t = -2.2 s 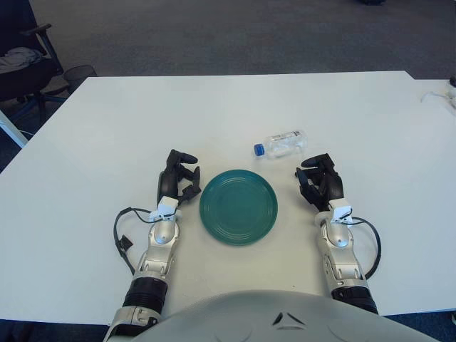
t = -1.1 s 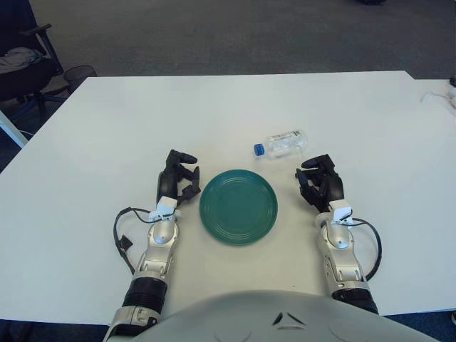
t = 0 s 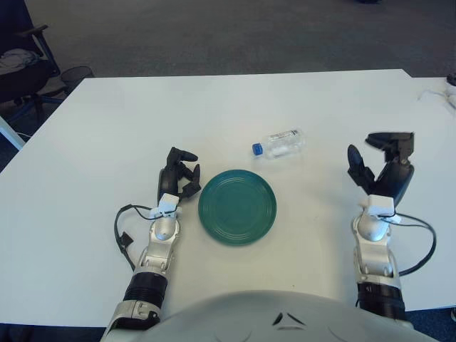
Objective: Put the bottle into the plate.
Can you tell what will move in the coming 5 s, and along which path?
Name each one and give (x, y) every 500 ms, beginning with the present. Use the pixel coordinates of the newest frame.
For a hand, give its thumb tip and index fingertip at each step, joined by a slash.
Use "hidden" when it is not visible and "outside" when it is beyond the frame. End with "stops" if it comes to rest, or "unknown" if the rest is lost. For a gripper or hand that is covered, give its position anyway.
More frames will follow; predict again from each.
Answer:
clear plastic bottle with blue cap: (280, 144) (281, 144) (282, 144) (282, 143) (279, 139) (275, 133) stops
hand on the left: (198, 165)/(197, 159) (199, 163)/(198, 157) (199, 161)/(198, 155) (199, 159)/(198, 153) (200, 159)/(198, 153) (200, 159)/(199, 153) (201, 158)/(200, 153) stops
hand on the right: (351, 145)/(366, 140) (339, 122)/(384, 78) (322, 113)/(368, 54) (302, 111)/(329, 55) (297, 126)/(308, 75) (296, 145)/(291, 100) (299, 143)/(291, 98) (303, 135)/(295, 89) (307, 128)/(300, 79) (299, 134)/(290, 87) (289, 143)/(277, 99)

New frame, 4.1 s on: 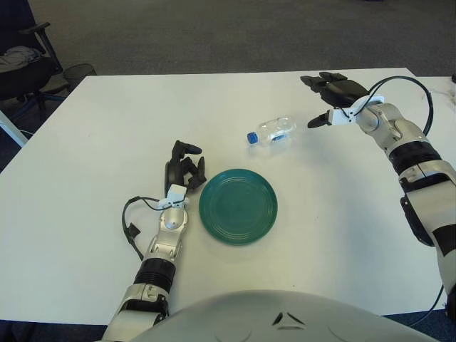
clear plastic bottle with blue cap: (274, 131) (273, 132) (273, 133) (273, 133) (274, 135) (274, 135) (275, 136) (277, 138) (279, 141) stops
hand on the right: (308, 126)/(301, 78) (297, 136)/(288, 89) (287, 145)/(275, 101) (276, 155)/(261, 113) (274, 158)/(258, 116) (274, 160)/(258, 119) (275, 161)/(259, 123) (277, 161)/(261, 127) (279, 160)/(265, 131) (281, 159)/(269, 136) (280, 158)/(269, 136)

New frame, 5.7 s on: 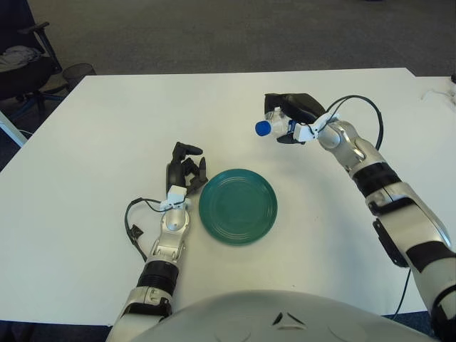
clear plastic bottle with blue cap: (283, 123) (275, 135) (264, 159) (250, 197) (246, 197) (245, 191) (243, 184) (239, 186) (235, 190) (231, 207) (235, 216)
hand on the left: (204, 158)/(202, 152) (204, 158)/(202, 152) (204, 158)/(202, 152) (204, 155)/(203, 150) (204, 151)/(203, 145) (204, 150)/(203, 145) (204, 150)/(202, 144) (207, 149)/(206, 142) (210, 149)/(211, 140) (213, 152)/(212, 138) (205, 148)/(204, 135)
hand on the right: (277, 140)/(266, 115) (270, 157)/(255, 129) (264, 182)/(242, 153) (267, 207)/(229, 192) (262, 206)/(226, 194) (258, 202)/(226, 186) (254, 197)/(225, 178) (249, 200)/(219, 174) (244, 205)/(212, 172) (242, 212)/(206, 173) (244, 214)/(203, 167)

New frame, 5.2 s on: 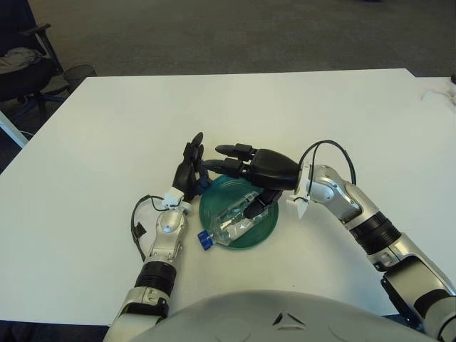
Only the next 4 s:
hand on the left: (202, 146)/(201, 133) (208, 150)/(203, 135) (214, 155)/(206, 136) (210, 155)/(208, 146) (209, 155)/(207, 149) stops
hand on the right: (245, 215)/(202, 165) (250, 193)/(213, 138) (254, 171)/(224, 110) (299, 117)/(285, 75) (309, 125)/(296, 107) (298, 138)/(285, 129) (284, 148)/(272, 145) (272, 157)/(262, 157) (267, 158)/(268, 149)

